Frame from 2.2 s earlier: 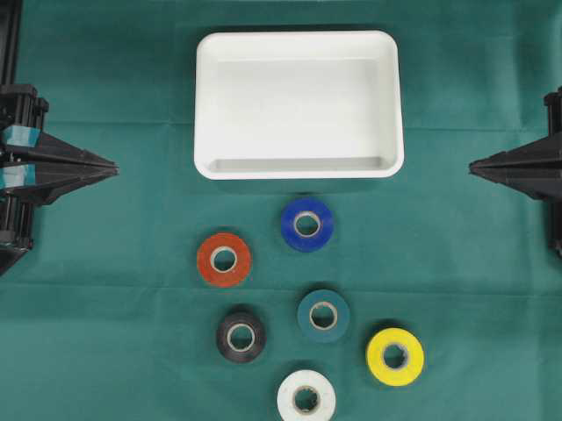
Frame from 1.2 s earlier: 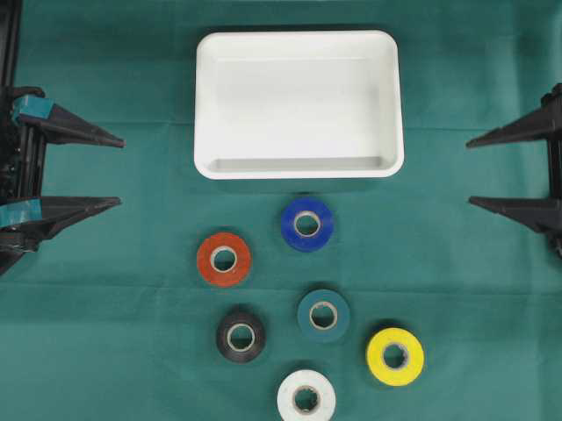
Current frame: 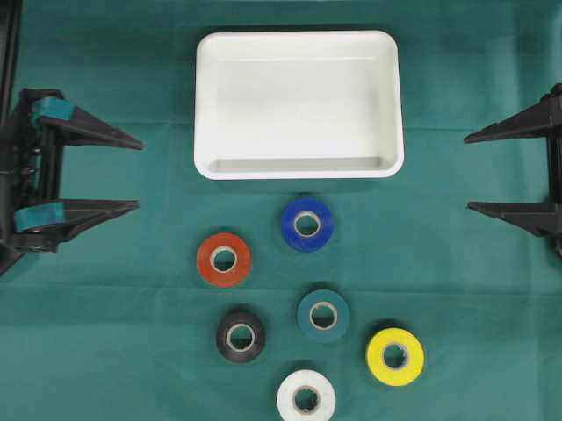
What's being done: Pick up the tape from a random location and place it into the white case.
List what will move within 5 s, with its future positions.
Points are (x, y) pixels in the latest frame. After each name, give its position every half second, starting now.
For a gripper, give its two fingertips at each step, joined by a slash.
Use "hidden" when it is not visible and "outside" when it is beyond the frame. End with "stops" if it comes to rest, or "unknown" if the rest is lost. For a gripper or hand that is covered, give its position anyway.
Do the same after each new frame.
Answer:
robot's left gripper: (143, 139)/(136, 216) (210, 144)/(205, 221) (293, 146)/(291, 223) (335, 148)/(335, 225) (346, 167)/(346, 239) (321, 190)/(325, 256) (321, 191)/(325, 258) (323, 192)/(327, 258) (326, 195)/(329, 260) (323, 203)/(326, 265) (316, 216)/(320, 273)
robot's right gripper: (478, 212)/(470, 135) (476, 213)/(469, 136) (475, 214)/(467, 137) (474, 214)/(466, 137) (474, 214)/(466, 138) (473, 214)/(466, 138) (471, 215)/(464, 139) (471, 215)/(464, 139) (468, 216)/(461, 141) (466, 216)/(459, 142) (464, 217)/(457, 143)

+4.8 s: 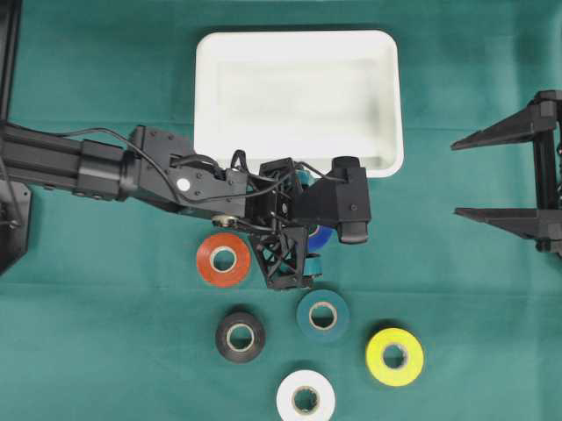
blue tape roll: (306, 225) (306, 225) (306, 225) (306, 225) (308, 225) (310, 226) (305, 219) (295, 210) (290, 205) stops
robot's left gripper: (317, 211)/(321, 269) (312, 219)/(317, 275) (311, 221)/(315, 275) (311, 239)/(313, 255) (309, 241)/(310, 253) (314, 245)/(314, 257) (312, 228)/(313, 243) (312, 215)/(312, 231) (309, 208)/(308, 225) stops

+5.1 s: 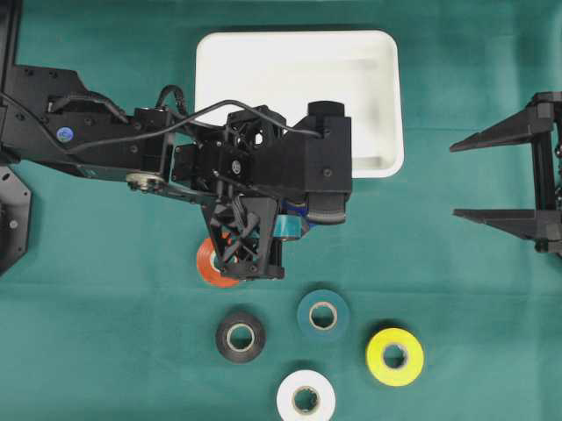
blue tape roll: (290, 204) (300, 125) (289, 64) (293, 52) (302, 52) (312, 52) (311, 57) (310, 62) (307, 78) (302, 95) (298, 104)
robot's left gripper: (308, 208)/(308, 225) (309, 138)/(311, 154) (294, 65)/(298, 80) (300, 57)/(304, 72) (321, 59)/(325, 73) (319, 60)/(323, 74) (318, 60)/(322, 75) (318, 62)/(322, 76) (318, 90)/(321, 103) (312, 109)/(316, 120) (308, 111)/(312, 123)

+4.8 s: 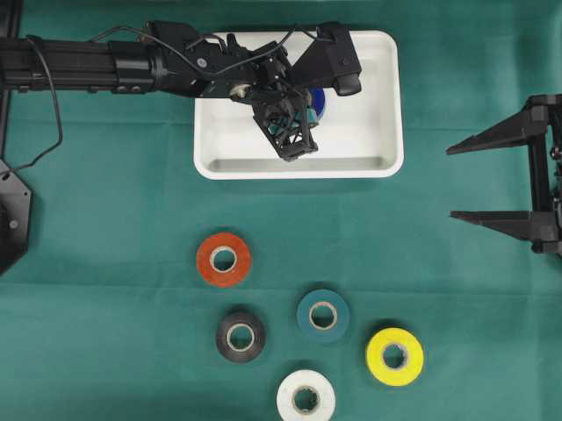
robot's left gripper: (311, 110)/(314, 122) (304, 95)/(318, 144) (306, 70)/(322, 125) (297, 41)/(314, 103) (312, 122)/(317, 189) (273, 137)/(273, 207) (183, 104)/(186, 177) (124, 119)/(126, 189) (117, 138)/(118, 203) stops
robot's right gripper: (458, 219)/(452, 147) (458, 219)/(452, 147) (458, 219)/(452, 146) (458, 219)/(452, 146) (458, 218)/(452, 145) (458, 218)/(452, 145) (461, 218)/(455, 144) (462, 218)/(455, 145) (456, 221)/(450, 150) (461, 244)/(449, 173) (475, 289)/(452, 218)

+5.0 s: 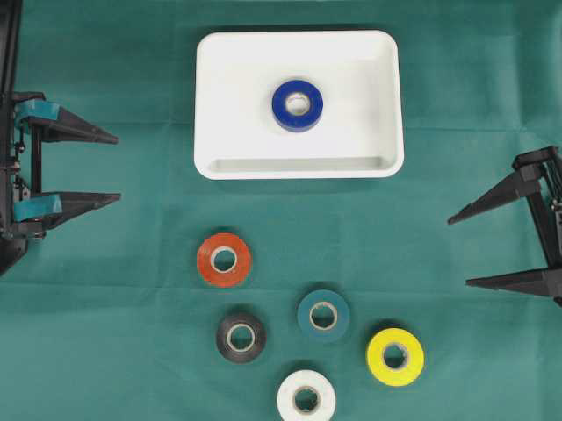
robot's right gripper: (475, 289)/(452, 218) (424, 303)/(402, 231) (344, 323)/(324, 250) (316, 323)/(301, 253) (317, 319)/(310, 256) (323, 317)/(320, 254) (323, 317)/(319, 254) (321, 318)/(317, 256) (320, 319)/(316, 260) (311, 323)/(308, 267) (310, 324)/(306, 269)

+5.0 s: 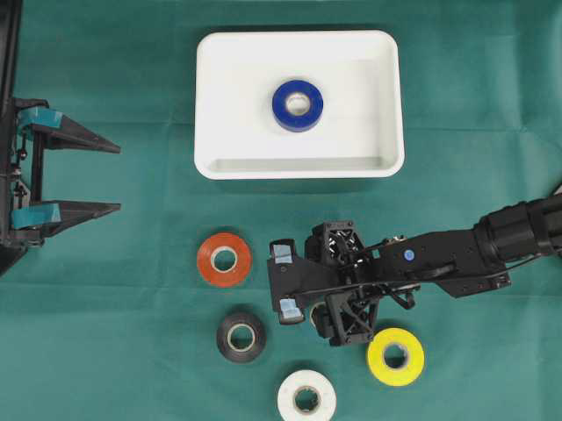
teal tape roll: (323, 316) (319, 313) (319, 311) (322, 310) (319, 310) (325, 307) (336, 303) (336, 303) (336, 302) (329, 260) (328, 174)
robot's right gripper: (310, 324)/(306, 269) (308, 313)/(306, 280) (308, 308)/(307, 288) (314, 307)/(312, 287) (313, 304)/(312, 282) (318, 297)/(316, 273) (330, 293)/(328, 267) (331, 292)/(329, 267) (330, 293)/(329, 267) (324, 263)/(324, 238) (321, 155)/(327, 133)

